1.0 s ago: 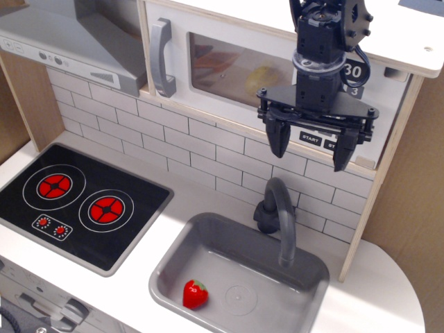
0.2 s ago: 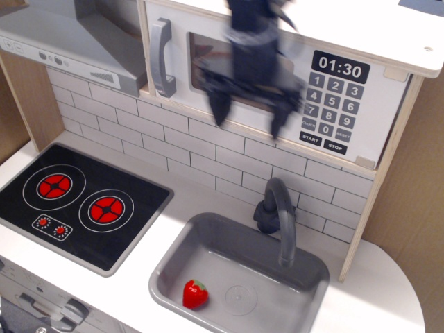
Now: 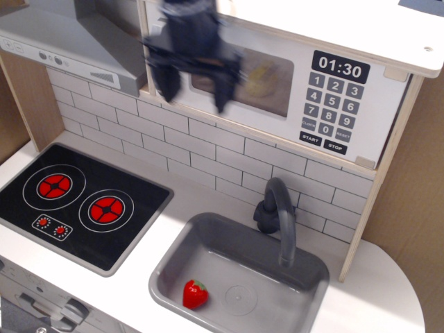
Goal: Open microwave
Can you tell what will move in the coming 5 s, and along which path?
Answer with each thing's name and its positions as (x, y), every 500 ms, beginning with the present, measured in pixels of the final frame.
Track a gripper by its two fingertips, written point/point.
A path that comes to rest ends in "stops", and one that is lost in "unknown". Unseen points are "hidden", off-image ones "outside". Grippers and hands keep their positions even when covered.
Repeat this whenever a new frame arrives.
white microwave door: (268, 84) (268, 84) (268, 84) (266, 86) (257, 99) (253, 104) (253, 105) (251, 109) (243, 129) (259, 176) (327, 211)
black robot gripper: (169, 101)/(221, 113) (117, 57)/(164, 67) (132, 53)/(169, 63) (142, 64)/(158, 68) (121, 94)/(138, 99) (49, 90)/(90, 98) (0, 30)/(49, 37) (61, 77)/(116, 81) (114, 141)/(164, 151) (139, 194)/(191, 209) (216, 235)/(271, 255)

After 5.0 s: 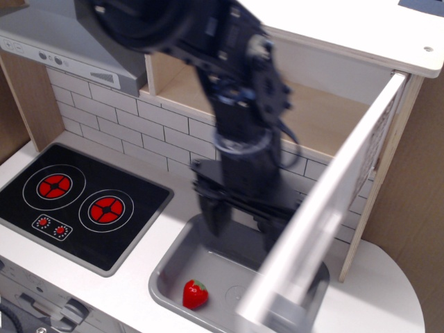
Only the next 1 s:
white microwave door: (327, 211) (363, 214) (366, 214)
black robot gripper: (216, 235)/(271, 255) (217, 196)/(276, 214) (180, 103)/(239, 105)

